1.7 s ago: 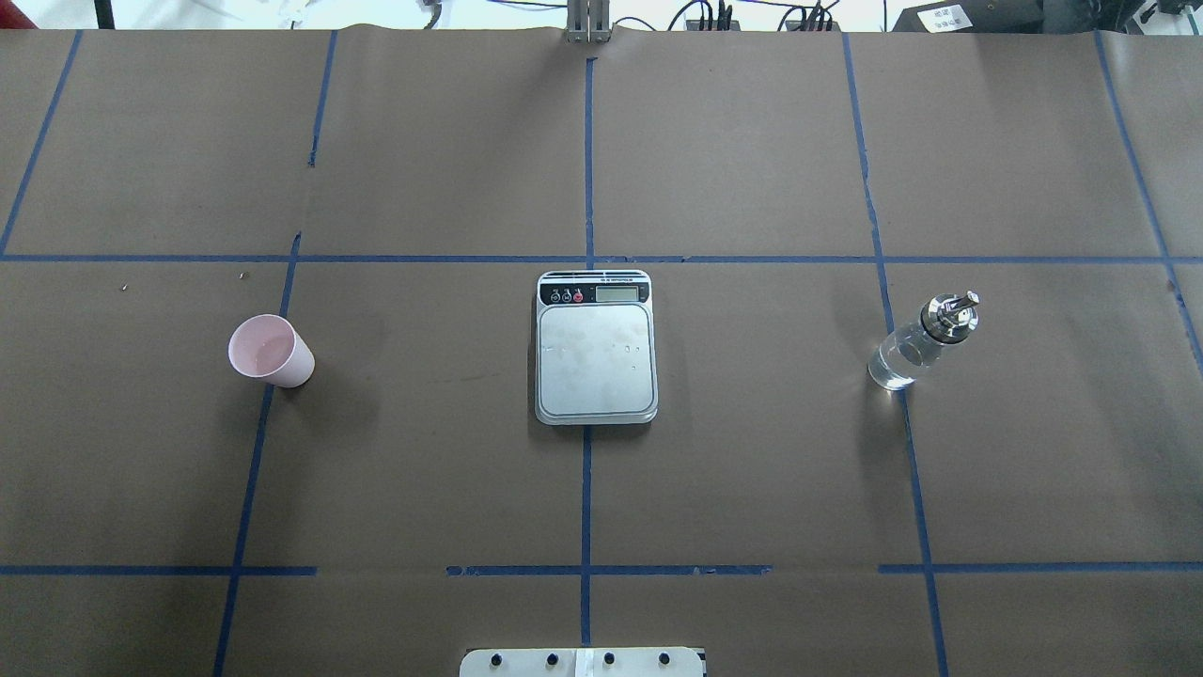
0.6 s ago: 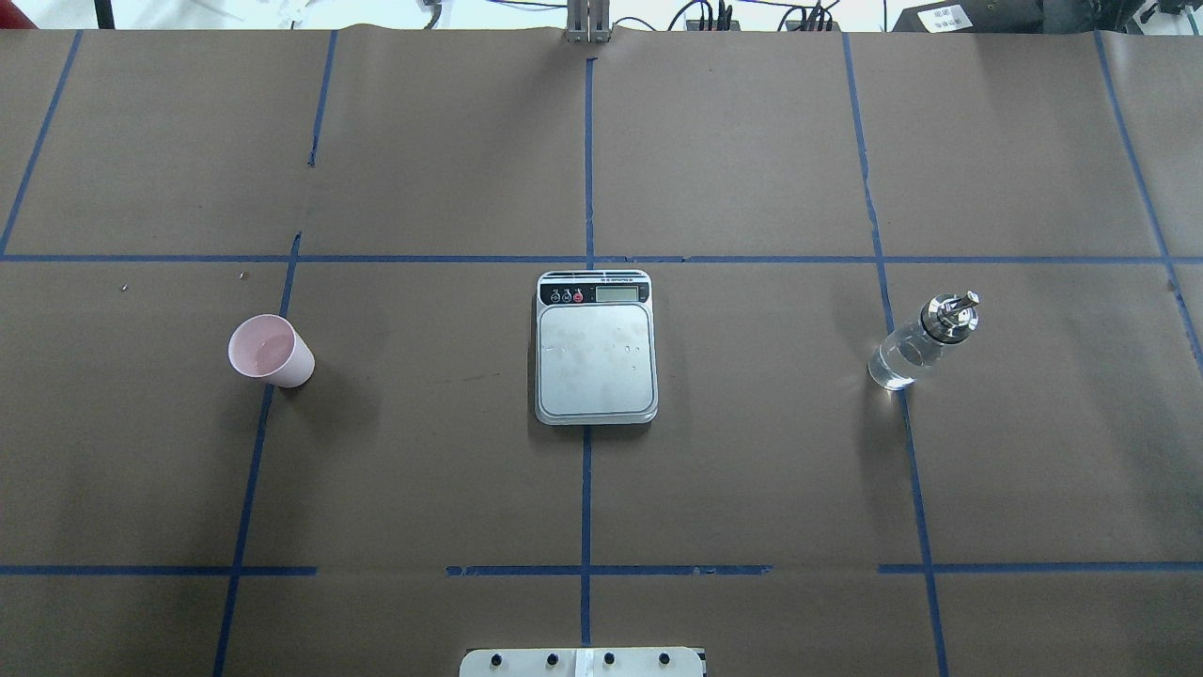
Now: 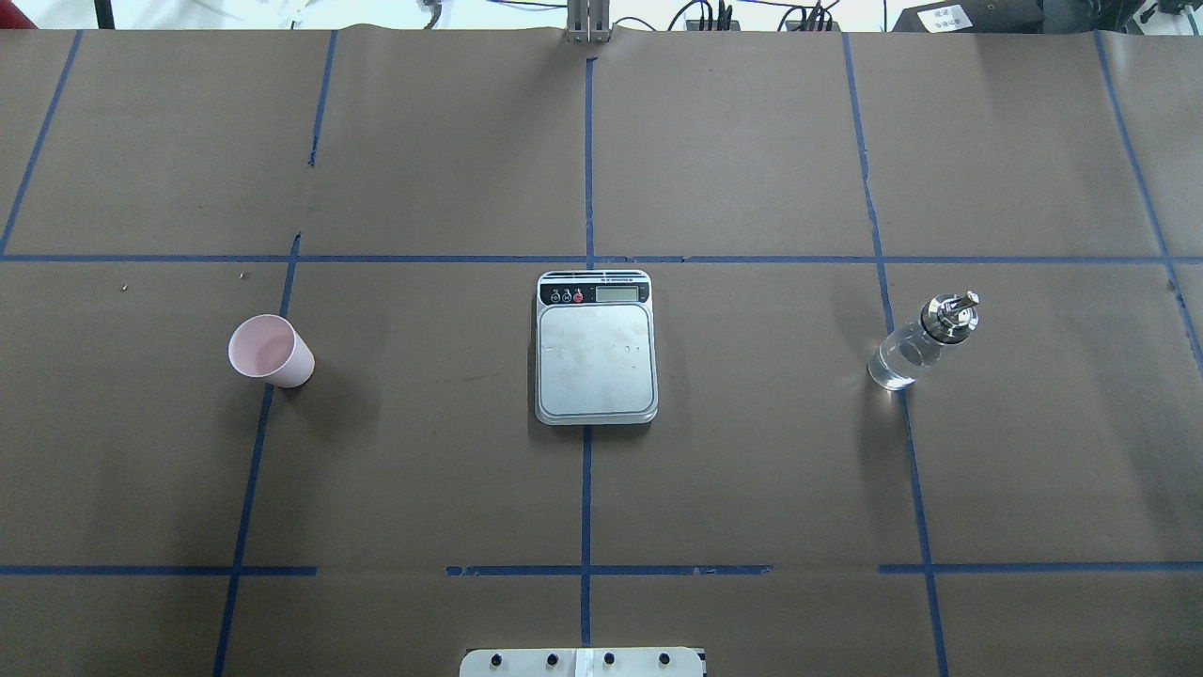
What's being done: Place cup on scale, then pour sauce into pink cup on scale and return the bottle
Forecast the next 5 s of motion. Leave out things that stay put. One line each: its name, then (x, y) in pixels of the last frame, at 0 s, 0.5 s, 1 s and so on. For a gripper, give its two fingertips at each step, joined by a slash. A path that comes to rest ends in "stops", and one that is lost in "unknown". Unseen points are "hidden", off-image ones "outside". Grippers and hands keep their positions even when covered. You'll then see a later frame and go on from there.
pink cup: (273, 352) (273, 352) (273, 352) (273, 352) (273, 352) (273, 352) (274, 343) (276, 328) (295, 295) (450, 297) (565, 312)
robot's left gripper: outside outside (84, 297)/(149, 299) (184, 326)/(251, 326) (193, 329)/(259, 328) (202, 341)/(268, 342) (214, 355)/(272, 356) (246, 356)/(261, 356) (265, 304)/(267, 303) (414, 283)/(417, 282) (534, 325)/(537, 325)
robot's right gripper: outside outside outside outside outside outside outside outside outside outside (1198, 259)/outside

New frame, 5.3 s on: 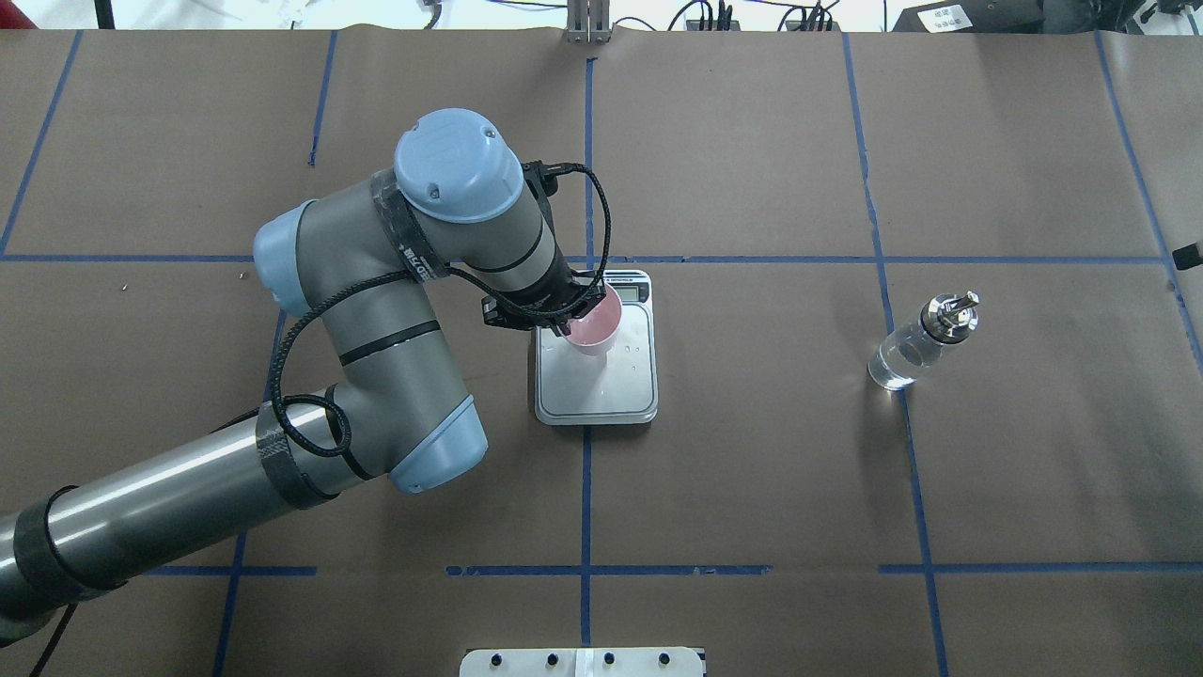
robot's left gripper: (556, 329)/(558, 328) (566, 333)/(569, 332) (562, 336)/(572, 334) (530, 319)/(595, 305) (508, 297)/(585, 278) (503, 291)/(581, 271) (499, 290)/(576, 270) (496, 289)/(573, 269) (485, 278)/(561, 258) (471, 262)/(547, 243) (465, 256)/(541, 236)
robot's right gripper: (1179, 262)/outside (1166, 264)/outside (1166, 265)/outside (1138, 276)/(1189, 277) (1089, 343)/(1139, 335) (1006, 388)/(1062, 383) (957, 411)/(1020, 403) (908, 405)/(975, 396) (893, 372)/(964, 372) (906, 355)/(979, 356) (904, 359)/(978, 358)

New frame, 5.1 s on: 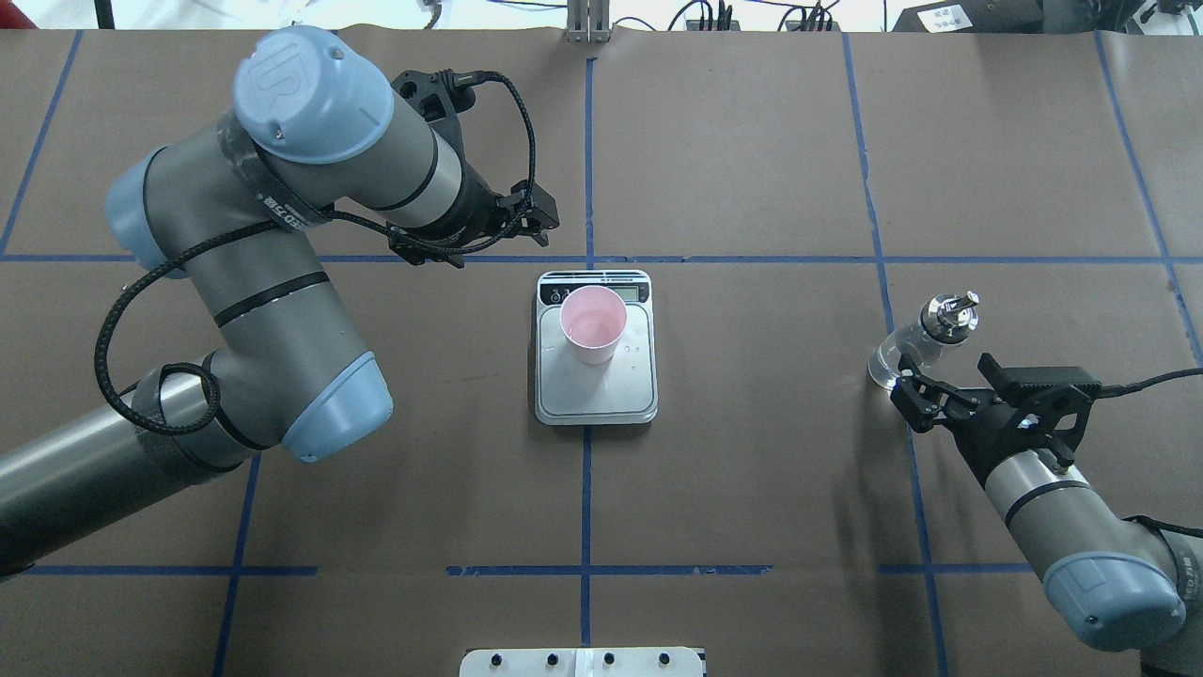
clear glass bottle with metal spout: (921, 342) (921, 342) (921, 342) (921, 342) (921, 342) (921, 342) (921, 342) (920, 341) (903, 321) (865, 292) (813, 278)
robot's left gripper: (464, 256)/(540, 236) (460, 258)/(535, 238) (458, 257)/(533, 237) (455, 253)/(530, 233) (454, 252)/(530, 232) (454, 252)/(530, 232) (451, 254)/(527, 234) (449, 253)/(525, 232) (446, 252)/(522, 231) (434, 243)/(510, 224) (414, 239)/(489, 222)
robot's right gripper: (905, 359)/(979, 358) (895, 360)/(968, 359) (887, 361)/(960, 359) (882, 357)/(955, 355) (881, 354)/(954, 352) (880, 352)/(952, 351) (873, 342)/(944, 342) (874, 333)/(942, 333) (870, 311)/(920, 311) (829, 287)/(883, 281) (786, 285)/(841, 272)

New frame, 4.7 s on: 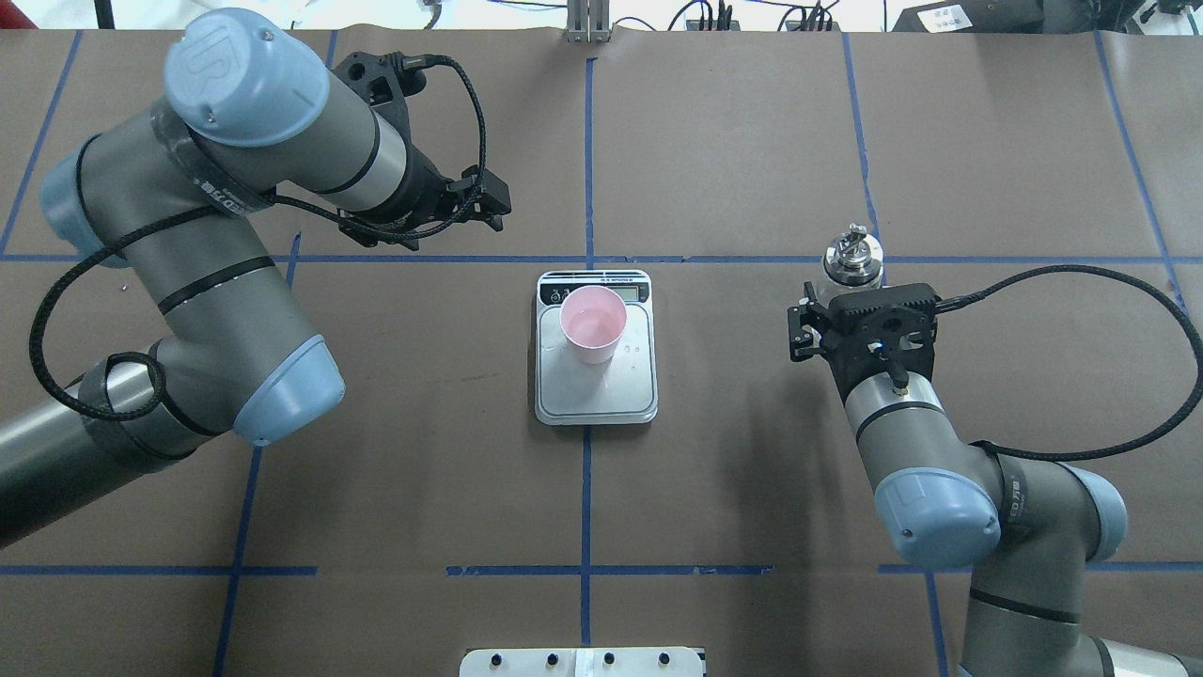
clear glass bottle with metal spout: (842, 284) (791, 273) (735, 265) (732, 267) (730, 271) (728, 272) (724, 270) (721, 269) (720, 264) (719, 260) (721, 252)
robot's left gripper: (424, 240)/(499, 222) (404, 234)/(480, 218) (307, 198)/(385, 193) (193, 159)/(272, 164) (178, 160)/(257, 165) stops
robot's right gripper: (810, 287)/(865, 278) (758, 280)/(813, 264) (716, 279)/(769, 258) (733, 277)/(775, 244) (732, 280)/(763, 244) (732, 273)/(755, 236) (737, 268)/(751, 231) (734, 270)/(738, 234) (736, 263)/(730, 227) (738, 257)/(729, 221) (737, 251)/(728, 214)

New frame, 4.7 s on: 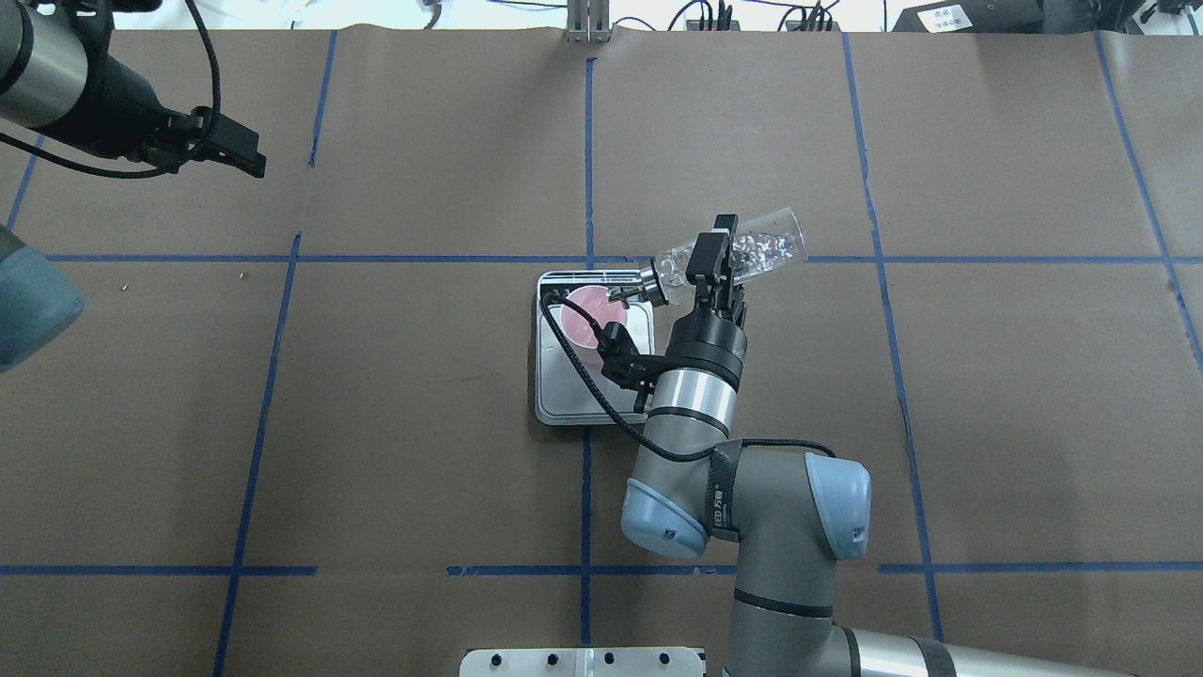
clear glass bottle with metal spout: (718, 258) (724, 248) (732, 245) (740, 261) (750, 275) (784, 284) (836, 288) (889, 293) (895, 299) stops
robot's right gripper: (738, 255)/(728, 219) (737, 247)/(729, 209) (745, 243)/(748, 203) (736, 263)/(767, 229) (739, 281)/(787, 259) (761, 280)/(814, 276) (833, 267)/(886, 270) (863, 274)/(914, 278) (864, 281)/(914, 286) (861, 288)/(911, 292) (859, 292)/(909, 296)

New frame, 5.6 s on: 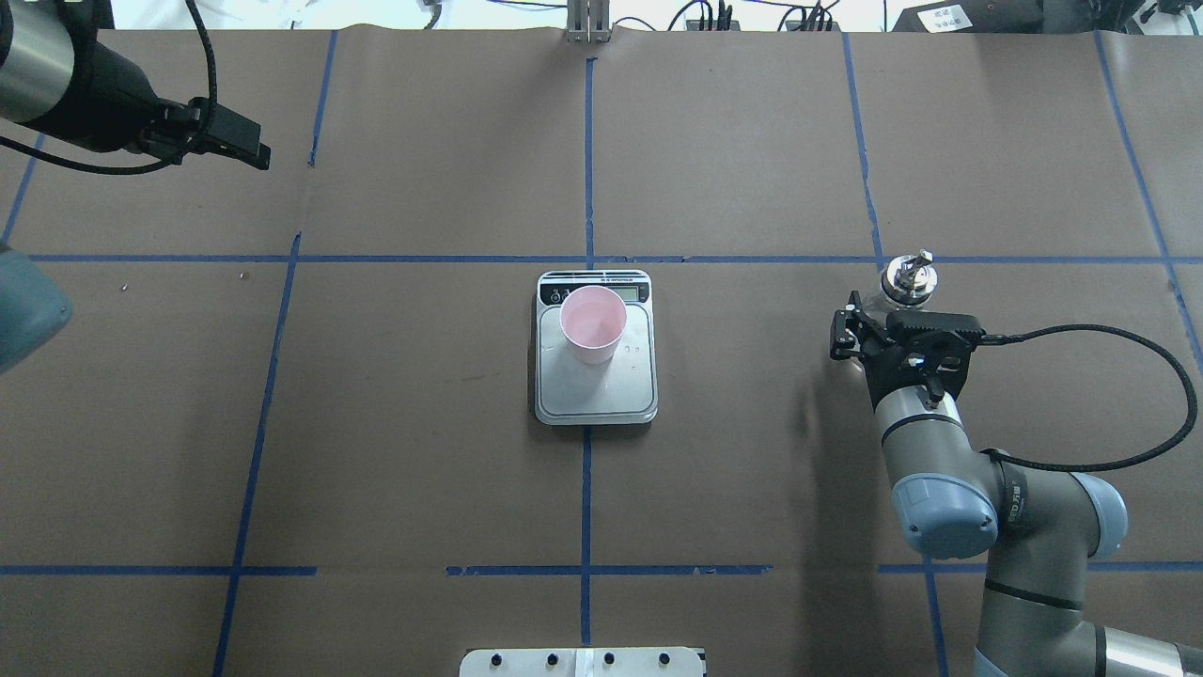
robot's left gripper: (184, 156)/(264, 160) (184, 156)/(263, 161) (183, 157)/(263, 162) (183, 157)/(263, 162) (182, 157)/(262, 162) (181, 156)/(260, 160) (176, 159)/(256, 164) (156, 180)/(235, 188) (71, 159)/(147, 180) outside outside
robot's right gripper: (855, 297)/(905, 301) (856, 300)/(906, 303) (849, 305)/(921, 310) (860, 328)/(932, 332) (881, 370)/(955, 370) (932, 397)/(1008, 395) (995, 376)/(1070, 368) (1093, 316)/(1163, 304) (1200, 218)/outside outside outside

